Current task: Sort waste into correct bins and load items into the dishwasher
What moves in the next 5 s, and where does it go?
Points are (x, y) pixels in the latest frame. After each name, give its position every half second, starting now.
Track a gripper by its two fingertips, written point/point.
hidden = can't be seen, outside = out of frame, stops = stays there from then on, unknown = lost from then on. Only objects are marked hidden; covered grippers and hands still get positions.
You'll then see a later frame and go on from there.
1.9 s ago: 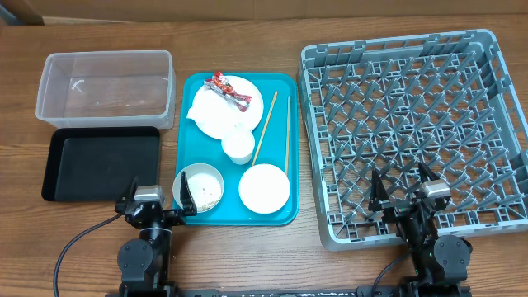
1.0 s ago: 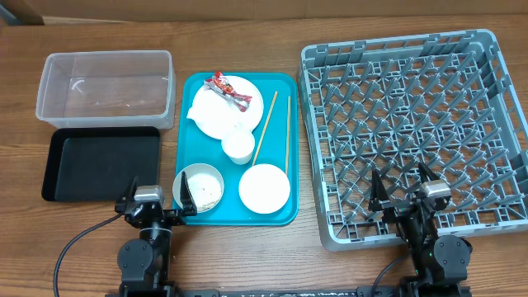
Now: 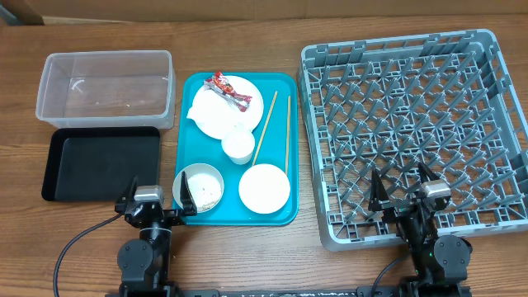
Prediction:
red snack wrapper: (229, 91) (229, 91) (229, 91) (229, 91) (230, 92) (232, 99) (210, 101) (138, 80) (128, 91) stops
crumpled white napkin: (216, 112) (216, 112) (216, 112) (216, 112) (217, 113) (218, 115) (201, 110) (132, 89) (120, 102) stops
robot's left gripper: (137, 177)/(182, 174) (125, 156)/(177, 158) (124, 77)/(177, 78) (186, 43)/(231, 46) (201, 89)/(236, 77) (210, 108)/(237, 99) (220, 95)/(220, 95) (112, 71)/(122, 65) (108, 88)/(142, 67) (148, 81)/(197, 71) (196, 167)/(230, 166)
robot's right gripper: (375, 173)/(419, 164) (382, 168)/(431, 156) (393, 130)/(447, 118) (376, 104)/(422, 97) (366, 110)/(408, 104) stops

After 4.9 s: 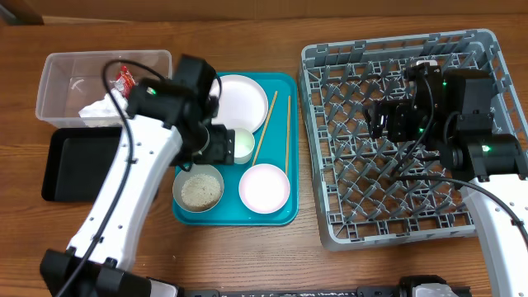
grey bowl: (198, 187) (196, 189) (194, 190) (168, 167) (144, 147) (131, 140) (117, 138) (167, 148) (199, 162) (203, 173) (204, 172)
white rice: (200, 191) (198, 193) (196, 194) (168, 171) (143, 156) (130, 170) (130, 169) (128, 165) stops
white cup: (238, 146) (238, 146) (237, 146) (237, 146) (237, 146) (237, 146) (237, 146) (237, 146) (241, 145) (247, 144) (247, 140)
robot's left gripper: (192, 159)/(229, 157) (205, 184)/(225, 183) (217, 191)/(219, 190) (215, 172)/(215, 172) (148, 135)/(148, 135) (121, 131)/(121, 131) (99, 129)/(99, 129) (139, 125)/(139, 125) (228, 169)/(228, 169) (217, 169)/(233, 171) (231, 129)/(248, 131)

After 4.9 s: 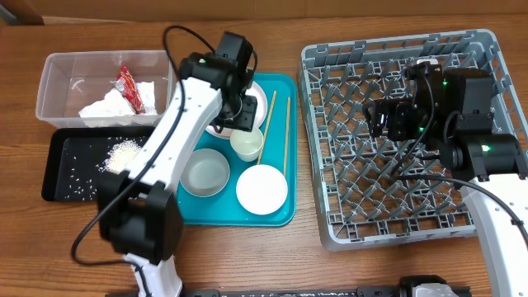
white cup: (247, 144) (250, 117) (254, 91) (261, 79) (294, 120) (338, 183) (353, 204) stops
small pink bowl: (262, 189) (262, 189) (262, 189) (262, 189) (262, 189) (262, 189) (262, 189) (260, 189) (258, 188) (279, 129) (324, 79)
robot's left gripper: (228, 122)/(249, 125) (238, 141)/(239, 141) (246, 94)/(246, 94) (259, 85)/(259, 85) (205, 73)/(213, 66) (178, 92)/(199, 89) (177, 93)/(199, 90) (144, 65)/(170, 62) (118, 65)/(146, 58) (102, 69)/(148, 55) (102, 69)/(148, 55)
robot's right gripper: (365, 112)/(407, 106) (361, 105)/(401, 99) (270, 94)/(278, 76) (260, 93)/(265, 75) (314, 92)/(328, 94) (349, 191)/(377, 197) (337, 201)/(381, 210) (278, 136)/(312, 138) (277, 186)/(293, 180) (297, 148)/(297, 148) (381, 53)/(381, 53)

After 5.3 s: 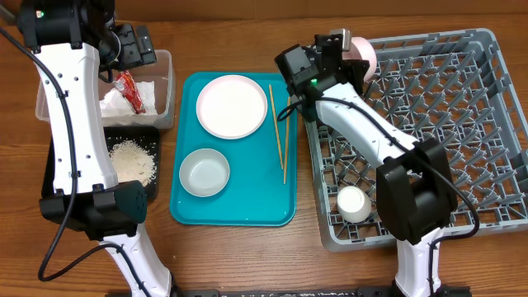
grey bowl: (204, 172) (204, 172) (204, 172) (208, 166) (325, 105) (357, 107) (352, 132) (340, 155) hidden (337, 161) (337, 161)
small pink bowl: (358, 59) (333, 86) (328, 91) (328, 91) (328, 91) (328, 91) (328, 91) (328, 91) (328, 91) hidden hidden
pale pink plate: (232, 106) (232, 106) (232, 106) (232, 106) (232, 106) (232, 106) (232, 106) (232, 106) (232, 106) (247, 80) (320, 57)
robot's right gripper: (371, 67)/(371, 67) (324, 102)/(346, 94) (226, 138)/(253, 131) (233, 168)/(234, 168) (353, 106)/(353, 106) (385, 124)/(386, 124) (360, 153)/(373, 152) (269, 107)/(299, 111) (253, 125)/(264, 130) (261, 129)/(261, 129) (419, 44)/(419, 44)

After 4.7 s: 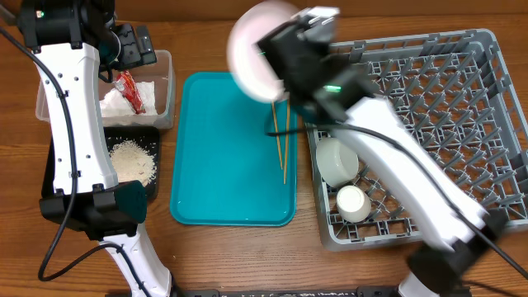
pale pink plate: (267, 51) (366, 62) (383, 71) (379, 79) (377, 83) stops
wooden chopstick: (276, 127) (276, 127) (276, 127) (276, 127) (276, 127) (277, 129) (320, 102) (348, 127) (365, 160) stops
robot's right gripper: (315, 63)/(315, 63) (428, 56)/(429, 56) (363, 72)/(409, 61) (250, 108)/(278, 102) (273, 129)/(287, 128) (277, 138)/(278, 138) (327, 89)/(327, 89) (392, 141)/(392, 141) (367, 126)/(384, 127) (268, 122)/(290, 120) (276, 135)/(296, 134)

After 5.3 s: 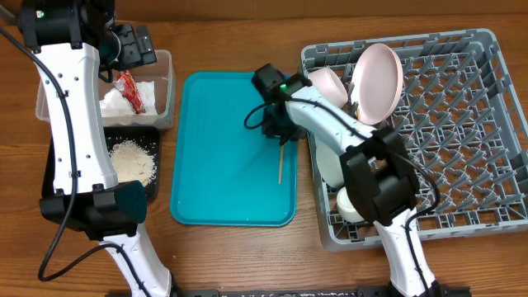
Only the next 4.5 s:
wooden chopstick: (282, 140) (285, 125) (332, 126) (385, 148) (375, 171) stops
robot's right gripper: (278, 137)/(290, 138) (281, 127)/(281, 127) (335, 85)/(335, 85) (388, 139)/(403, 138) (381, 116)/(405, 116) (393, 125)/(451, 126) (435, 120)/(497, 119) (380, 166)/(424, 157) (380, 171)/(423, 165) (380, 171)/(424, 165)

